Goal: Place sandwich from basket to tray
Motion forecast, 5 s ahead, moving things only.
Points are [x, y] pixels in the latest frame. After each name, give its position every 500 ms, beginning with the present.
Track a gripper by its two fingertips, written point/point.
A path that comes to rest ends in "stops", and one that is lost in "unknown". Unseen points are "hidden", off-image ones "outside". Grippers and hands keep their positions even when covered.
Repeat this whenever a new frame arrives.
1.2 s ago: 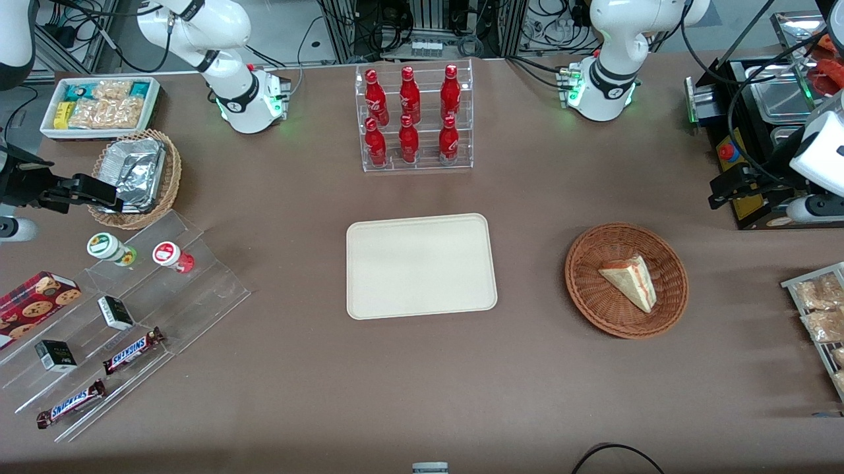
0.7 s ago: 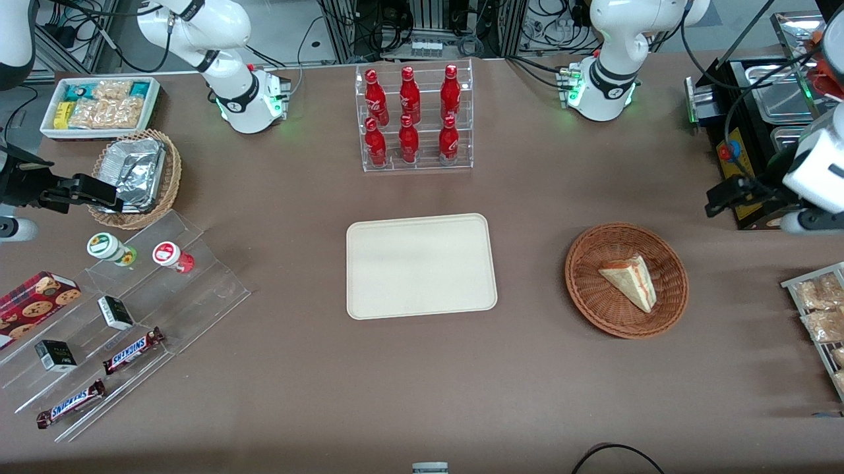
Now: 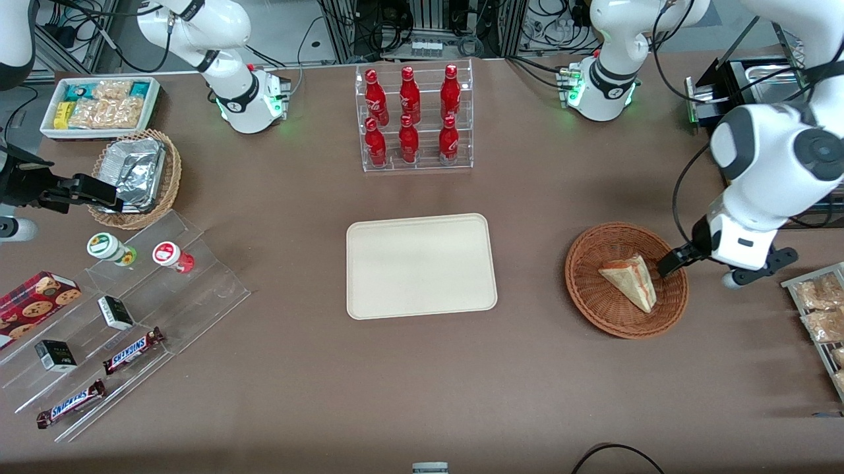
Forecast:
triangular sandwich: [632, 282] [632, 282] [632, 282] [633, 284] [634, 286] [636, 288] [585, 288] [514, 285] [447, 276] [422, 269] [418, 267]
gripper: [663, 273]/[697, 257] [643, 283]/[669, 262] [632, 285]/[658, 264] [619, 286]/[645, 266] [616, 283]/[641, 265] [627, 280]/[638, 273] [600, 272]/[607, 270] [507, 266]/[514, 265] [439, 257]/[446, 257] [416, 253]/[423, 253] [416, 253]/[423, 254]

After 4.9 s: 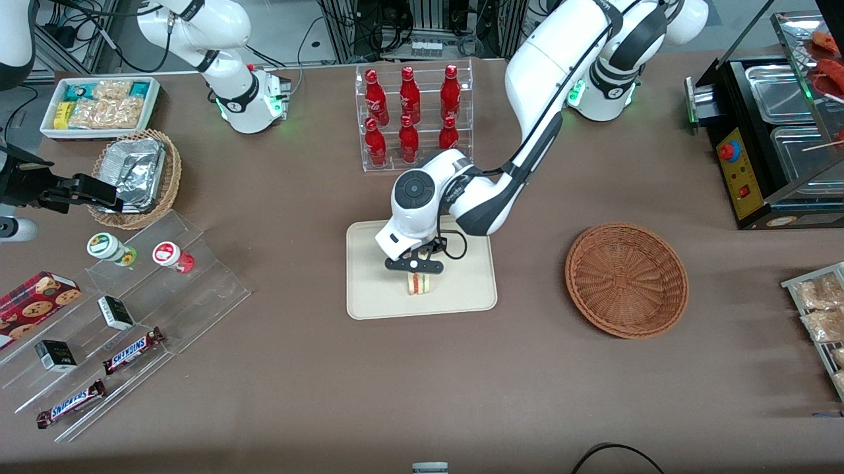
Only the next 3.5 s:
gripper: [416, 253]/[422, 253] [408, 254]/[428, 255] [418, 257]/[458, 255] [507, 257]/[553, 250] [623, 216]/[675, 213] [672, 192]/[726, 190] [691, 195]/[745, 192] [697, 196]/[752, 193]

